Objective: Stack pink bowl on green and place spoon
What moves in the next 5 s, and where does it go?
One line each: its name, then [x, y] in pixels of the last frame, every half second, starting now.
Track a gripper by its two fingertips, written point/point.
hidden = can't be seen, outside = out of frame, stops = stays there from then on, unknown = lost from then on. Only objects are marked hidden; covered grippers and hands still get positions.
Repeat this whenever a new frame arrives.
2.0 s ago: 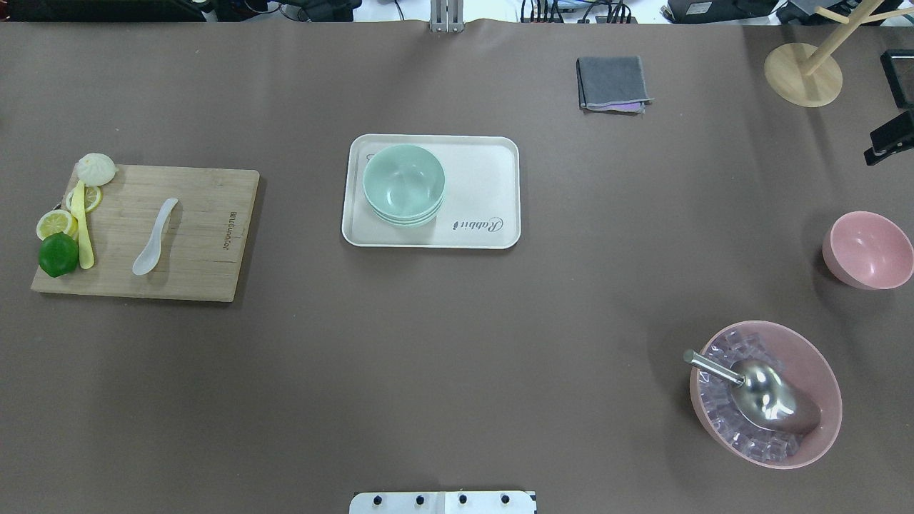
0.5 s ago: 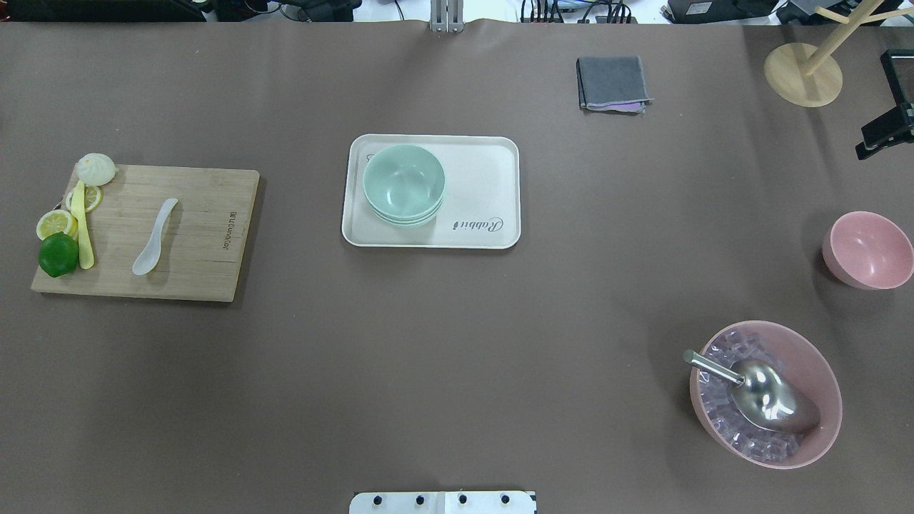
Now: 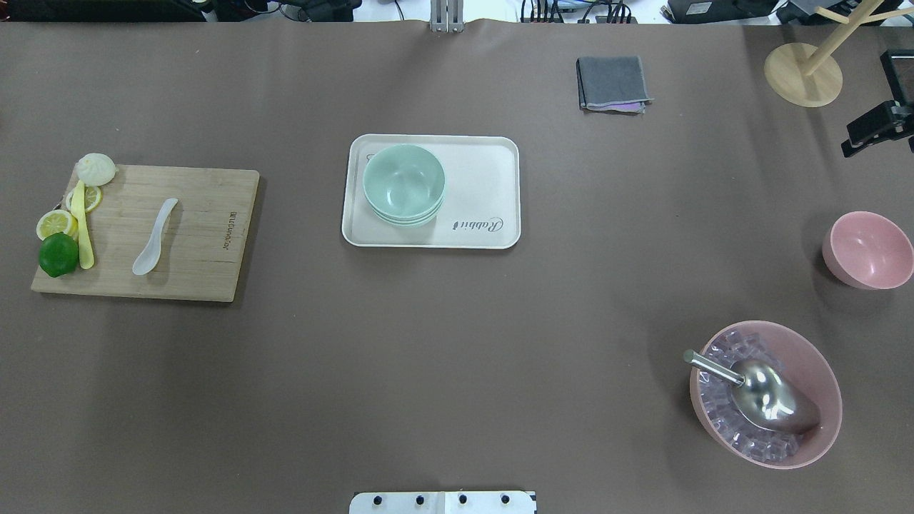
small pink bowl: [868, 250] [868, 250] [868, 250] [868, 250] [868, 250] [867, 250] [854, 247] [815, 225] [706, 174] [599, 138] [498, 133]
robot's left gripper: outside outside outside outside outside outside outside [26, 173]/[84, 175] [101, 195]/[148, 200] [129, 211]/[165, 216] [145, 221]/[167, 224]
robot's right gripper: [847, 152]/[909, 147] [853, 164]/outside [880, 199]/outside [887, 221]/outside [889, 233]/outside [879, 251]/[911, 247] [882, 247]/[887, 246] [840, 206]/[843, 205] [721, 155]/[723, 155] [599, 144]/[602, 145] [517, 148]/[519, 149]

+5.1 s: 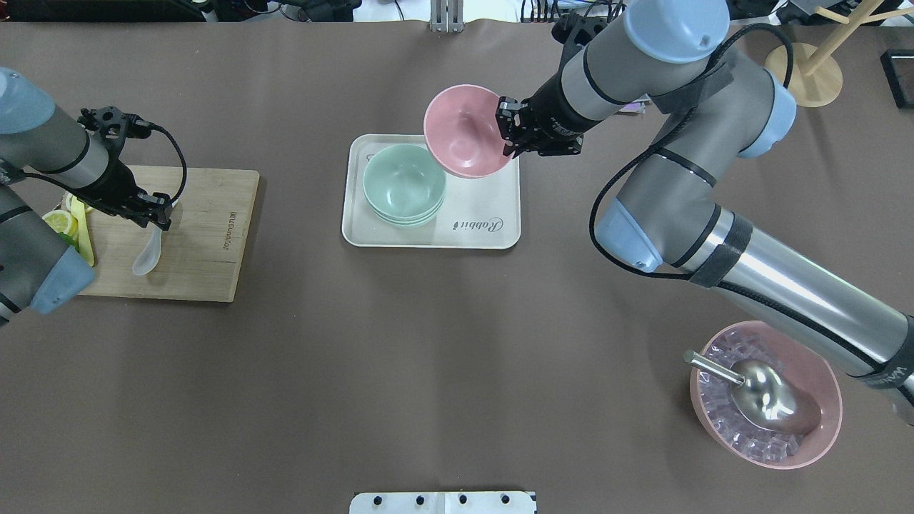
small pink bowl: [468, 131] [416, 148] [397, 155] [398, 158] [404, 177] stops
white soup spoon: [153, 240] [155, 239] [177, 225] [237, 190] [323, 155] [386, 152] [400, 166] stops
robot's left gripper: [147, 222]/[168, 225] [158, 224]/[166, 225] [178, 209]/[186, 210] [237, 170]/[246, 169] [318, 133]/[327, 131] [393, 140]/[402, 137] [361, 155]/[395, 147] [176, 148]/[232, 154] outside/[20, 171] outside outside
robot's right gripper: [501, 152]/[503, 153] [456, 168]/[458, 170] [438, 175]/[440, 176] [435, 175]/[439, 177] [424, 168]/[462, 187] [544, 131]/[595, 155] [605, 116]/[655, 137] [717, 119]/[769, 126] [854, 133]/[906, 128] outside outside

